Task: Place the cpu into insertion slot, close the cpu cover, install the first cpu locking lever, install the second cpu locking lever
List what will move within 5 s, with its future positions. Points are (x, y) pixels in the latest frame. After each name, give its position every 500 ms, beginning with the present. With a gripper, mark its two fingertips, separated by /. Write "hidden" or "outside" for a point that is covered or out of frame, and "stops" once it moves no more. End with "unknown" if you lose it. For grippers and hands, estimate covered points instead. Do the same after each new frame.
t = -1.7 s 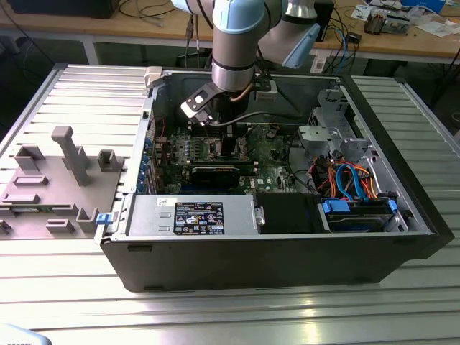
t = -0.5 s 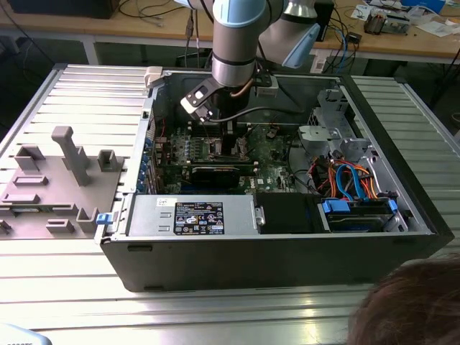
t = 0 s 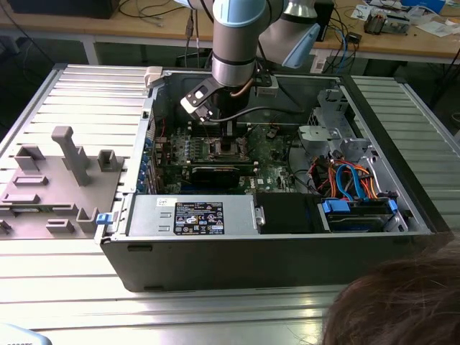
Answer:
gripper: (225, 150)/(225, 144) (225, 147)/(225, 147) (225, 147)/(225, 147) (225, 147)/(225, 147) (225, 147)/(225, 146) (225, 146)/(225, 146) (226, 145)/(226, 145) (227, 144)/(227, 144) (227, 141)/(227, 140) (227, 138)/(227, 137) (228, 134)/(228, 134)

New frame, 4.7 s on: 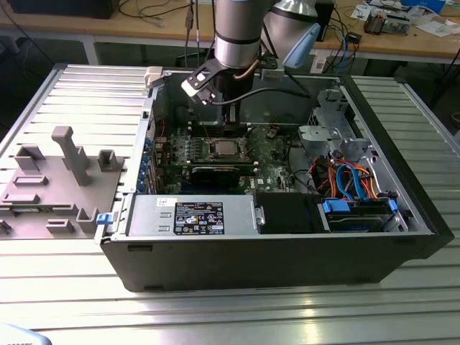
gripper: (227, 137)/(227, 136) (228, 132)/(228, 132) (228, 126)/(228, 126) (229, 124)/(229, 124) (229, 124)/(229, 124) (229, 124)/(229, 124) (230, 124)/(230, 124) (236, 124)/(236, 124) (238, 124)/(238, 124) (241, 124)/(241, 124) (266, 127)/(266, 127)

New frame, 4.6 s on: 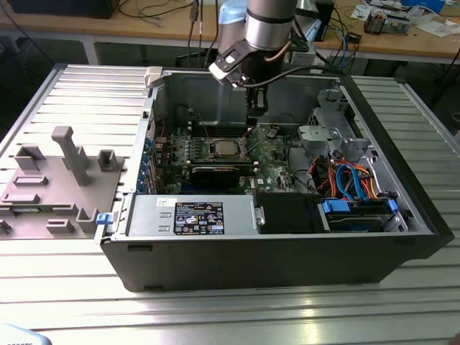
gripper: (245, 124)/(245, 124) (267, 128)/(267, 128) (270, 131)/(270, 130) (269, 133)/(269, 133) (266, 133)/(266, 132) (266, 133)/(266, 132) (266, 133)/(266, 132) (263, 133)/(263, 133) (259, 133)/(259, 133) (255, 133)/(255, 133) (252, 133)/(252, 133)

